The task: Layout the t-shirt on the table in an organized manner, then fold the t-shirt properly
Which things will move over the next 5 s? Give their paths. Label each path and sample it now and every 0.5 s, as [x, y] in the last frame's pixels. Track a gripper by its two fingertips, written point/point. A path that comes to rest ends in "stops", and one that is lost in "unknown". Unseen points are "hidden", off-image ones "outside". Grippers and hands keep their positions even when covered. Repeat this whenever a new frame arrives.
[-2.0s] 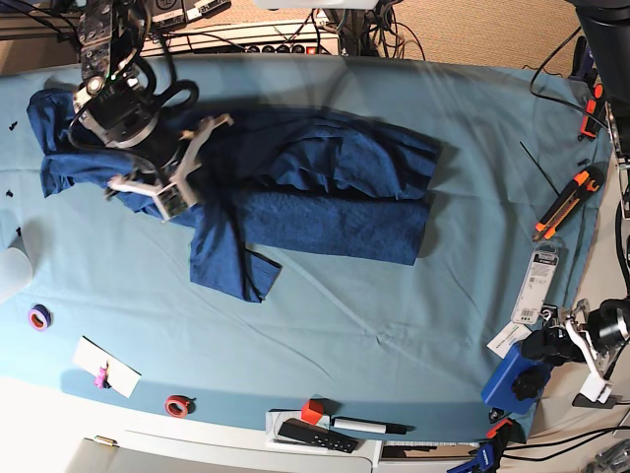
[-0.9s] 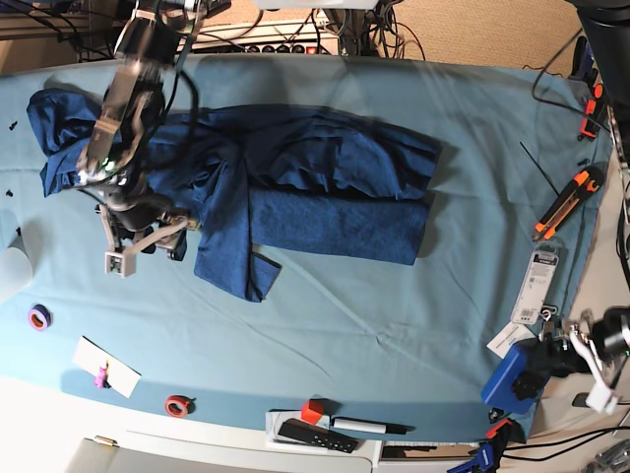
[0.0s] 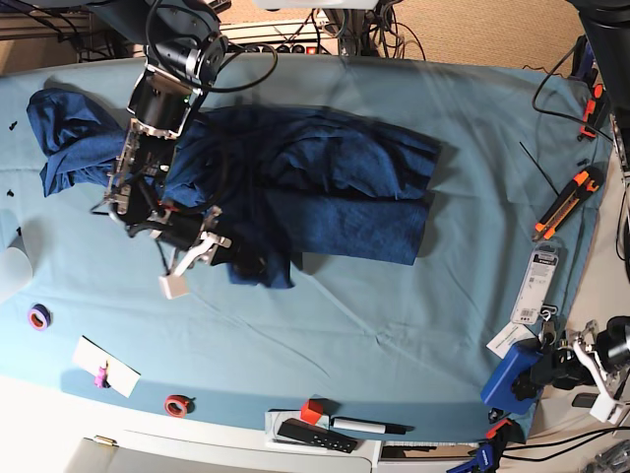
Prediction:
dark blue t-shirt: [245, 181] [245, 176] [247, 175] [247, 175] [247, 175] [247, 175] [247, 175] [247, 175] [246, 175] [238, 173] [217, 170]
robot's left gripper: [556, 392]/[536, 386] [554, 392]/[535, 387] [511, 382]/[492, 377] [503, 378]/[484, 373] [500, 363]/[482, 357] [467, 269]/[454, 266] [460, 207]/[448, 205] [406, 201]/[389, 192] [401, 199]/[385, 190] [356, 185]/[354, 183] [341, 213]/[339, 211]
robot's right gripper: [263, 260]/[262, 260] [299, 209]/[298, 210] [355, 186]/[353, 187] [375, 189]/[369, 194] [367, 217]/[346, 235] [185, 245]/[162, 247] [140, 230]/[120, 229] [141, 230]/[120, 229] [140, 226]/[119, 226] [123, 219]/[100, 215] [41, 202]/[22, 192]

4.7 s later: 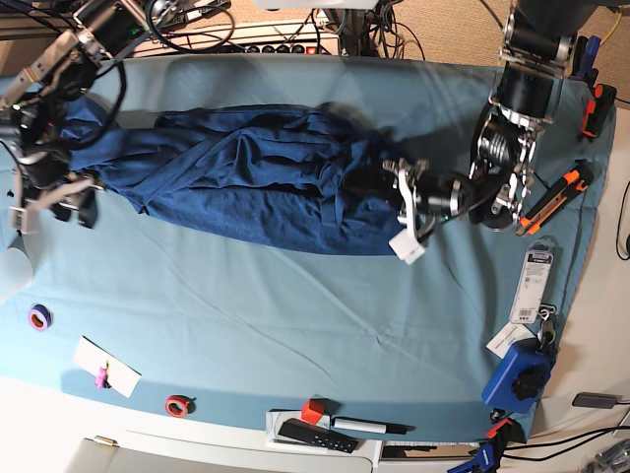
dark blue t-shirt: [234, 172] [209, 169] [183, 166] [180, 164] [177, 163] [177, 161] [177, 160] [177, 160] [175, 157] stops
robot's left gripper: [351, 195]/[350, 193] [313, 212]/[311, 210] [227, 166]/[225, 163] [206, 178]/[204, 174] [187, 161]/[179, 135] [170, 164]/[163, 138] [258, 241]/[258, 241] [315, 218]/[314, 217] [291, 214]/[290, 213] [208, 196]/[207, 195] [217, 200]/[217, 199]
robot's right gripper: [99, 217]/[77, 212] [28, 196]/[9, 186] [31, 186]/[12, 176] stops

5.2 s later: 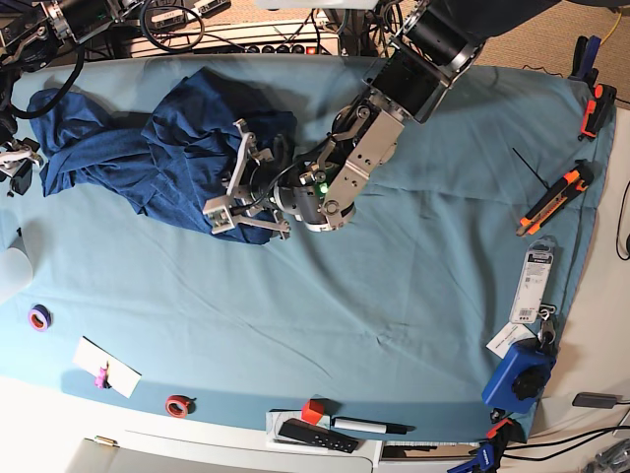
robot's left gripper: [224, 182]/[223, 181] [241, 177]/[241, 176] [183, 164]/[182, 163] [199, 227]/[198, 226] [209, 261]/[207, 256] [203, 150]/[197, 120] [183, 171]/[177, 140] [187, 215]/[174, 188] [204, 251]/[192, 234] [182, 168]/[177, 153] [165, 206]/[157, 189]
robot's right gripper: [31, 185]/[12, 175] [31, 185]/[12, 175] [31, 185]/[12, 175] [31, 185]/[12, 175] [31, 185]/[12, 175] [32, 189]/[14, 179] [33, 188]/[14, 179] [33, 188]/[14, 178] [33, 188]/[14, 178] [63, 198]/[44, 191] [139, 208]/[117, 207]

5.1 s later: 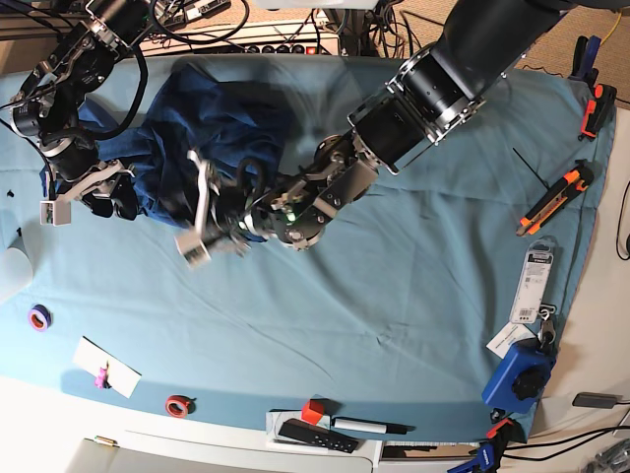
dark blue t-shirt: [173, 153] [173, 153] [173, 153] [173, 153] [173, 153] [175, 154] [178, 156] [187, 158] [205, 157] [210, 155] [210, 154]
robot's left gripper: [173, 221]/[164, 205] [210, 272]/[197, 259] [248, 281]/[235, 268] [246, 279]/[234, 267] [245, 280]/[232, 268] [246, 284]/[234, 271] [345, 236]/[335, 226] [351, 200]/[343, 192] stops
robot's right gripper: [139, 208]/[118, 207] [152, 183]/[132, 183] [49, 169]/[28, 159] [53, 170]/[45, 154] [86, 177]/[73, 164] [91, 172]/[90, 170] [72, 187]/[72, 186] [109, 216]/[107, 216] [199, 207]/[196, 209] [228, 194]/[224, 196] [217, 220]/[213, 221]

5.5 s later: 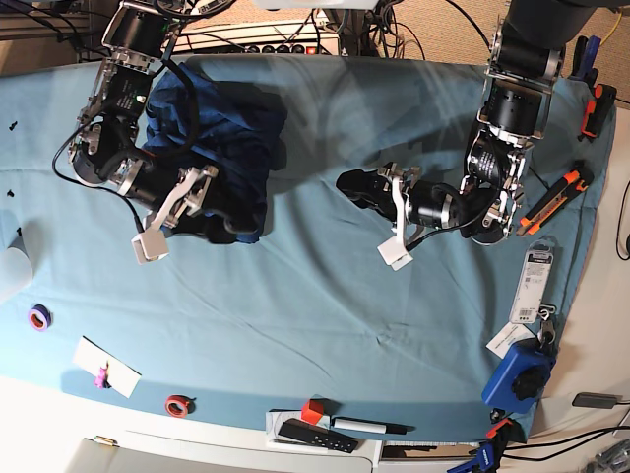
robot's right gripper: [255, 218]/[236, 230] [127, 243]/[127, 243] [96, 202]/[96, 202] [145, 190]/[145, 190] [187, 188]/[187, 188] [141, 221]/[141, 221] [90, 139]/[90, 139] [167, 147]/[167, 147] [309, 135]/[309, 135] [210, 171]/[209, 171] [149, 188]/[148, 188]

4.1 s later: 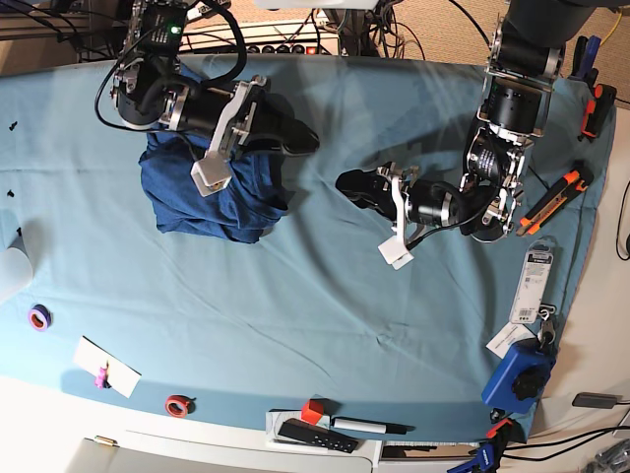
dark blue t-shirt: [213, 156] [213, 156] [214, 156] [218, 151] [222, 146] [218, 146] [216, 146] [207, 150] [172, 150] [131, 134] [125, 125]
robot's right gripper: [314, 136]/[314, 136] [177, 166]/[176, 166] [149, 199]/[148, 199] [198, 153]/[198, 153] [195, 126]/[194, 127] [177, 206]/[152, 208] [192, 221]/[176, 215] [196, 222]/[195, 221] [91, 218]/[91, 217] [65, 134]/[65, 133] [56, 133]/[56, 126]

